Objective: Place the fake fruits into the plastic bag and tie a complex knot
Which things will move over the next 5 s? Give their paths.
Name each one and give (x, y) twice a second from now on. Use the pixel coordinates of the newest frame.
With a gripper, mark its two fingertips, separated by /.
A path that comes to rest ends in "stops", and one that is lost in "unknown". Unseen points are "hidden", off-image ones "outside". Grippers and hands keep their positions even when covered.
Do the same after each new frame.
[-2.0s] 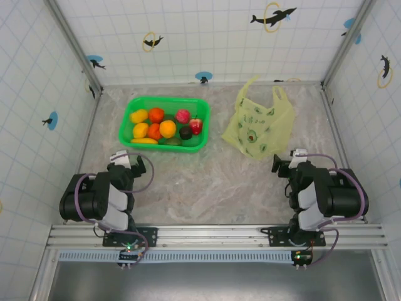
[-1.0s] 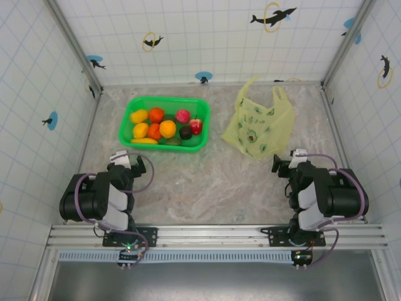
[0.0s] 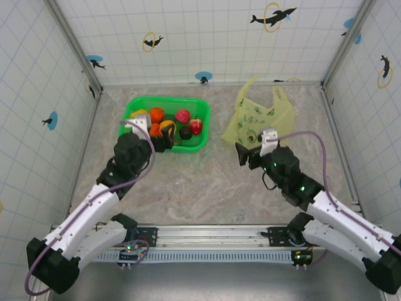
yellow-green plastic bag: (260, 125) (260, 125) (260, 125) (260, 125) (258, 126) (248, 131) (231, 137) (225, 141) (227, 141) (224, 145) (224, 149)
green basket of fake fruits: (164, 124) (164, 124) (164, 124) (163, 108) stops
red-orange fake tangerine: (155, 132) hidden hidden (154, 116) (154, 114) hidden hidden hidden hidden hidden hidden
robot's left gripper: (151, 126)/(172, 126) (165, 145)/(183, 142) (171, 158)/(186, 155) (171, 136)/(186, 131) (170, 135)/(185, 131) (179, 113)/(192, 108) (204, 102)/(211, 95) (203, 108)/(210, 99) (182, 105)/(194, 99) (200, 109)/(206, 100) (203, 111)/(210, 101)
robot's right gripper: (238, 144)/(261, 136) (247, 127)/(268, 128) (261, 121)/(278, 125) (248, 102)/(267, 107) (246, 114)/(249, 114) (247, 124)/(247, 124) (231, 137)/(231, 137) (225, 144)/(225, 143) (229, 141)/(229, 141) (225, 145)/(225, 145) (222, 150)/(223, 150)

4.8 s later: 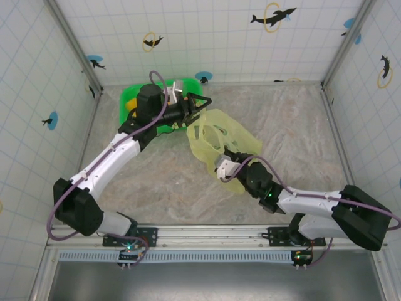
yellow-green plastic bag: (224, 147) (224, 154) (224, 154) (224, 163) (224, 172) (224, 176) (220, 169) (224, 150) (233, 131) (233, 129) (235, 126)
robot's left gripper: (204, 111)/(211, 101) (201, 113)/(206, 103) (207, 114)/(208, 113) (205, 118)/(205, 118) (184, 155)/(184, 155) (178, 159)/(178, 159) (175, 160)/(175, 160) (180, 96)/(180, 96) (205, 153)/(205, 153) (208, 157)/(209, 157) (213, 137)/(213, 137)
robot's right gripper: (223, 148)/(223, 148) (224, 153)/(224, 153) (225, 154)/(225, 153) (222, 163)/(231, 150) (216, 128)/(228, 120) (192, 157)/(205, 141) (199, 140)/(199, 139) (241, 75)/(242, 75) (252, 149)/(258, 148) (250, 150)/(266, 146) (243, 149)/(263, 139)

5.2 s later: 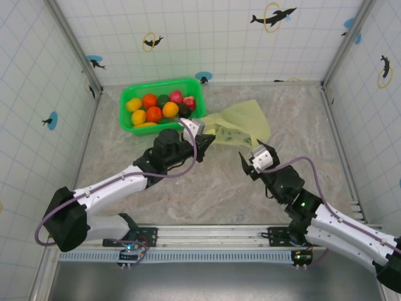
yellow-green plastic bag: (237, 125) (232, 147) (232, 148) (233, 144) (241, 130) (244, 130) (243, 130) (241, 130) (240, 129) (237, 125) (228, 136)
robot's left gripper: (214, 137)/(214, 137) (212, 143)/(212, 143) (208, 155)/(208, 155) (211, 155)/(211, 155) (226, 150)/(226, 150) (229, 148)/(229, 148) (226, 150)/(226, 150) (219, 157)/(224, 159) (215, 159)/(215, 159) (208, 155)/(208, 155) (203, 166)/(203, 166)
robot's right gripper: (240, 152)/(257, 141) (248, 144)/(248, 144) (225, 176)/(234, 176) (237, 170)/(244, 172) (249, 149)/(263, 153) (242, 175)/(252, 182) (245, 171)/(245, 171) (245, 169)/(246, 169) (245, 168)/(245, 168) (251, 145)/(252, 145) (247, 143)/(261, 151)

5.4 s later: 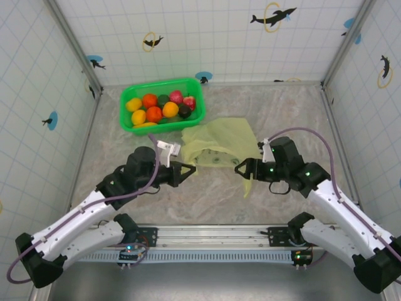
yellow-green plastic bag: (221, 144) (212, 151) (204, 158) (200, 163) (201, 163) (195, 164) (186, 166) (185, 165) (186, 162) (185, 152) (184, 142)
green basket of fake fruits: (162, 106) (162, 106) (162, 106) (162, 106) (162, 106) (185, 105) (227, 107) (275, 125) stops
red-orange fake tangerine: (154, 114) (154, 114) (154, 114) (154, 114) (154, 114) (175, 111) (215, 108) (263, 120) stops
robot's left gripper: (195, 169)/(195, 169) (189, 176)/(189, 176) (180, 181)/(185, 181) (172, 182)/(173, 182) (178, 176)/(178, 176) (172, 162)/(172, 162) (151, 140)/(151, 140) (141, 137)/(141, 137) (143, 127)/(143, 127) (149, 123)/(149, 123) (163, 131)/(163, 131)
robot's right gripper: (236, 169)/(251, 172) (240, 171)/(252, 171) (226, 172)/(236, 172) (223, 168)/(234, 167) (199, 112)/(214, 113) (203, 107)/(206, 108) (257, 122)/(259, 124) (286, 156)/(287, 159) (279, 149)/(290, 161) (227, 160)/(227, 160) (202, 117)/(204, 117)

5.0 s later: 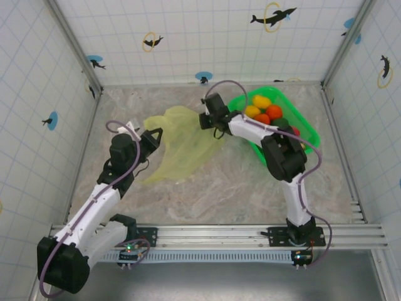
yellow-green plastic bag: (184, 142) (197, 136) (202, 133) (202, 133) (204, 134) (206, 136) (205, 135) (203, 130) (197, 123) (195, 121) (195, 121)
red-orange fake tangerine: (263, 122) hidden (263, 122) (262, 122) hidden hidden (202, 164) (211, 150) (206, 140) (202, 137) (202, 137)
robot's left gripper: (161, 130)/(161, 130) (185, 150)/(185, 150) (185, 150)/(185, 150) (185, 150)/(185, 150) (185, 143)/(185, 143) (186, 133)/(186, 133) (183, 140)/(183, 140) (181, 150)/(182, 150) (181, 156)/(185, 156) (186, 171)/(193, 169) (195, 164)/(201, 161)
robot's right gripper: (203, 119)/(205, 119) (211, 116)/(219, 114) (247, 114)/(266, 115) (251, 120)/(271, 121) (258, 119)/(271, 120) (220, 128)/(232, 125) (192, 177)/(202, 170) (205, 156)/(217, 152) (199, 137)/(211, 135) stops

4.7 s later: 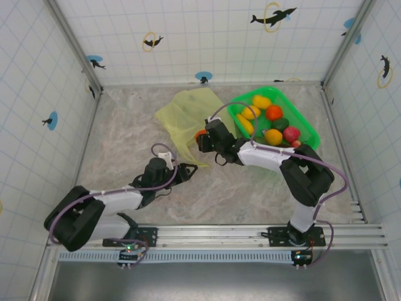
yellow-green plastic bag: (195, 121) (195, 121) (193, 122) (191, 124) (188, 126) (185, 130) (185, 136) (192, 138) (189, 139) stops
red-orange fake tangerine: (202, 137) (202, 137) (201, 135) (200, 133) (199, 130) (195, 126) (193, 140) (193, 138) stops
robot's left gripper: (190, 170)/(196, 167) (200, 159)/(204, 156) (200, 161)/(204, 158) (203, 156)/(203, 156) (206, 151)/(206, 151) (205, 134)/(205, 134) (190, 123)/(190, 123) (189, 126)/(189, 126) (189, 125)/(189, 125) (189, 126)/(189, 126) (184, 128)/(189, 126)
robot's right gripper: (198, 138)/(210, 137) (198, 138)/(210, 137) (199, 137)/(211, 136) (199, 136)/(212, 136) (194, 131)/(206, 130) (186, 123)/(199, 122) (195, 126)/(213, 123) (212, 132)/(220, 130) (195, 138)/(201, 131) (193, 138)/(193, 138) (194, 137)/(194, 136)

